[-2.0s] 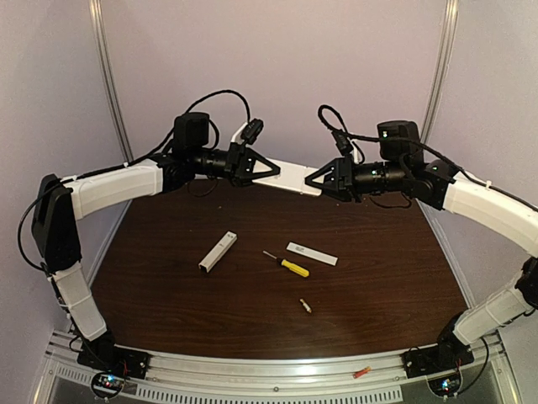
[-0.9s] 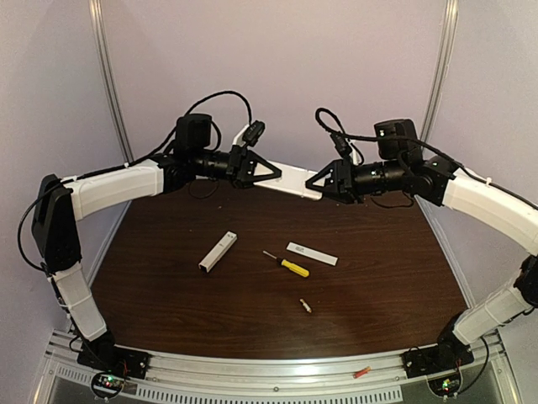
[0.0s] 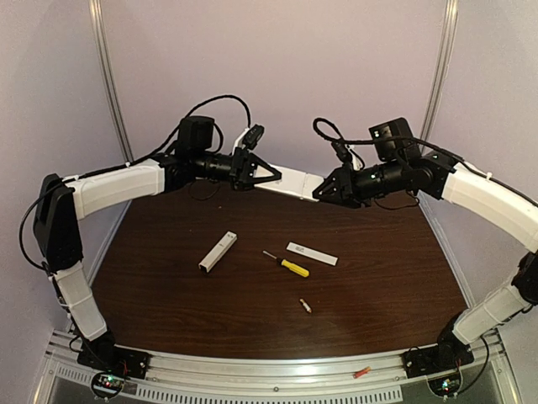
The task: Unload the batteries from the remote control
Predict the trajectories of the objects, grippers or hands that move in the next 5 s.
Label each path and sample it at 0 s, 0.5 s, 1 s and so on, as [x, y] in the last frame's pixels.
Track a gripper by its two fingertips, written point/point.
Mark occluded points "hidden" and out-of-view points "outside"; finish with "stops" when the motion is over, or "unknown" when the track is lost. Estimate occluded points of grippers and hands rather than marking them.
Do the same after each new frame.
white remote control: [288, 183] [287, 184] [282, 191] [277, 202] [268, 226] [261, 242] [258, 248] stops
small white battery cover: [312, 188] [310, 190] [305, 198] [297, 209] [286, 235] [278, 252] [275, 258] stops
left gripper: [282, 176]/[280, 178] [281, 178]/[279, 181] [277, 185]/[276, 188] [273, 197]/[271, 200] [266, 221]/[264, 223] [260, 237]/[258, 239] [257, 243]/[256, 245] stops
right gripper: [313, 194]/[314, 197] [314, 199]/[315, 201] [313, 204]/[314, 207] [309, 213]/[311, 216] [298, 229]/[301, 232] [297, 239]/[299, 241] [294, 247]/[298, 250] [279, 252]/[292, 258] [274, 254]/[289, 260] [277, 256]/[289, 261] [282, 261]/[292, 266]

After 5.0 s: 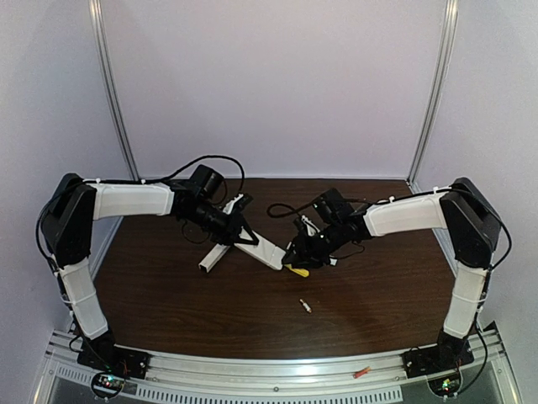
white remote control: [260, 249] [260, 247] [260, 247] [256, 248] [251, 250] [245, 250] [241, 254] [237, 265] [237, 274] [242, 282] [245, 286]
small white battery cover: [277, 258] [277, 257] [277, 257] [276, 257] [293, 277] [325, 310] [340, 327] stops
left gripper: [258, 243]/[256, 246] [258, 241]/[256, 244] [258, 241]/[256, 243] [255, 244]/[253, 246] [251, 246]/[249, 248] [247, 247]/[245, 250] [243, 250]/[240, 253] [239, 261]/[236, 264] [238, 268]/[235, 271] [242, 276]/[240, 279] [245, 280]/[242, 283]
right gripper: [282, 262]/[293, 266] [274, 253]/[288, 259] [273, 254]/[286, 259] [276, 256]/[286, 260] [281, 260]/[291, 264] [288, 265]/[298, 269] [292, 268]/[302, 272] [294, 264]/[305, 268] [301, 258]/[313, 262] [311, 265]/[330, 267] [317, 270]/[340, 272]

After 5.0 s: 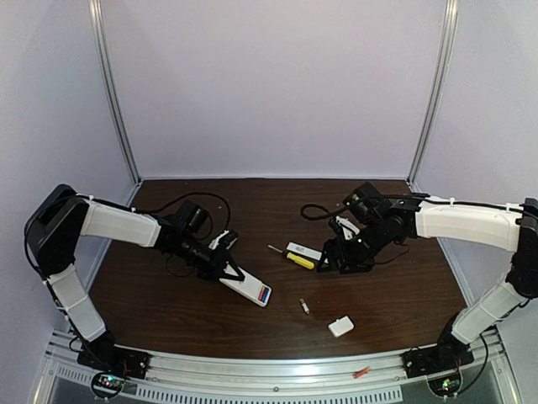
white remote control: [245, 285] [248, 300] [252, 308] [252, 312] stops
left gripper: [245, 279]/[242, 282] [247, 294]/[245, 297] [252, 302]/[249, 305] [248, 303]/[235, 312] [237, 296]/[212, 302] [230, 270]/[211, 275] [225, 253]/[210, 258] [223, 248]/[209, 253] [222, 246]/[209, 251] [220, 243]/[206, 248] [219, 242]/[206, 247]
right gripper: [317, 269]/[340, 272] [319, 272]/[344, 273] [322, 273]/[348, 271] [320, 269]/[346, 266] [313, 261]/[335, 261] [303, 256]/[322, 263] [291, 256]/[312, 263] [287, 258]/[307, 266] [285, 261]/[304, 269] [284, 261]/[301, 270] [290, 262]/[303, 269]

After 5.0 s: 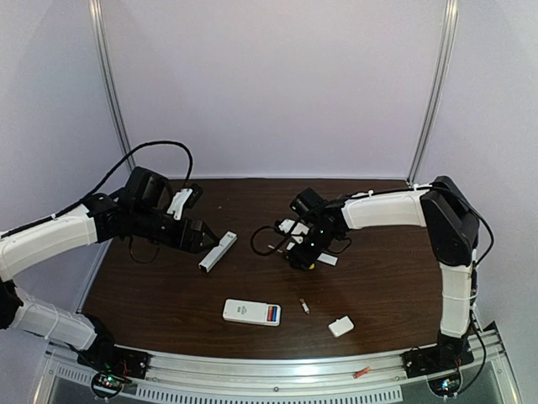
yellow-handled screwdriver: [294, 258] [294, 258] [295, 256] [295, 248] [295, 239] [288, 233] [287, 231] [286, 231] [286, 227] [284, 219] [284, 218]
left gripper: [219, 242]/[206, 247] [219, 242]/[206, 247] [216, 233]/[203, 238] [211, 214]/[199, 218] [206, 196]/[195, 200] [214, 190]/[206, 196] [224, 195]/[219, 204] [241, 201]/[238, 209] [256, 206]/[255, 214] [266, 207]/[264, 212] [267, 205]/[266, 209]
right gripper: [290, 262]/[303, 269] [293, 264]/[302, 270] [295, 261]/[302, 266] [298, 253]/[304, 257] [298, 244]/[303, 249] [291, 240]/[296, 244] [290, 238]/[294, 242] [289, 237]/[293, 242] [288, 234]/[292, 238] [287, 224]/[292, 230] [288, 223]/[293, 229]

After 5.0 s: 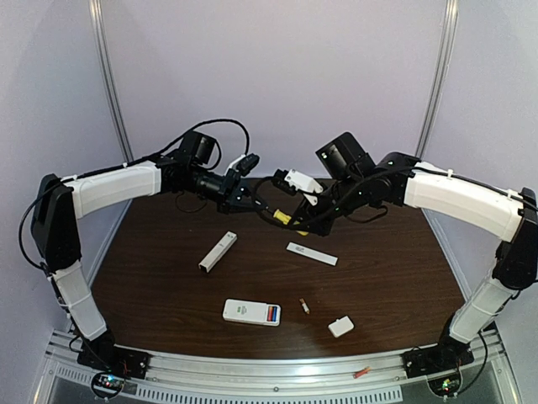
yellow-handled screwdriver: [284, 218] [284, 218] [283, 213] [278, 207] [270, 204] [261, 197] [258, 199] [263, 189] [269, 177] [278, 161] [286, 149]
left gripper: [267, 205]/[266, 209] [267, 205]/[266, 209] [266, 201]/[264, 205] [260, 197]/[259, 200] [253, 194]/[251, 197] [244, 187]/[242, 190] [241, 190]/[239, 193] [245, 181]/[244, 184] [250, 169]/[249, 172] [257, 154]/[257, 158] [263, 142]/[263, 146]
right gripper: [288, 223]/[293, 229] [287, 223]/[298, 231] [291, 202]/[307, 216] [302, 187]/[318, 203] [310, 180]/[328, 192] [312, 179]/[339, 195] [317, 184]/[346, 202] [313, 177]/[336, 198] [307, 167]/[324, 191] [300, 153]/[309, 180] [293, 141]/[295, 169]

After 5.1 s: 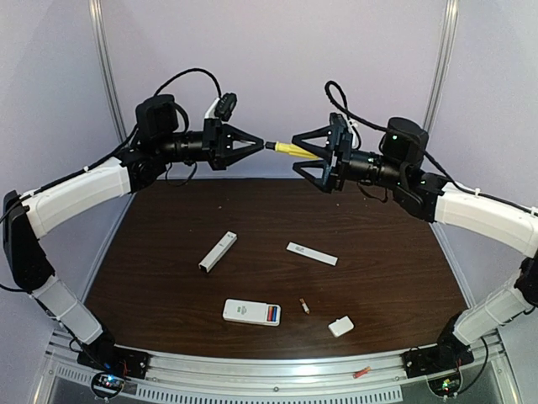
yellow-handled screwdriver: [287, 149] [292, 152] [292, 153] [292, 155] [293, 161] [299, 183] [317, 211] [334, 220] [345, 225] [351, 231] [354, 232]
left gripper: [264, 142]/[264, 146] [270, 146]/[270, 151] [271, 147]/[271, 151] [270, 149]/[270, 154] [271, 153]/[270, 160] [267, 170]/[263, 180] [252, 204]/[241, 209] [236, 223]/[221, 229] [227, 243]/[207, 250] [224, 268]/[196, 273] [222, 281]/[190, 284]
right gripper: [292, 140]/[293, 167] [288, 143]/[288, 159] [288, 146]/[287, 159] [286, 148]/[285, 159] [285, 156]/[284, 164] [292, 178]/[292, 185] [311, 208]/[312, 213] [327, 217]/[329, 222] [338, 222]/[339, 227] [345, 229]/[347, 233] [346, 231]/[349, 235]

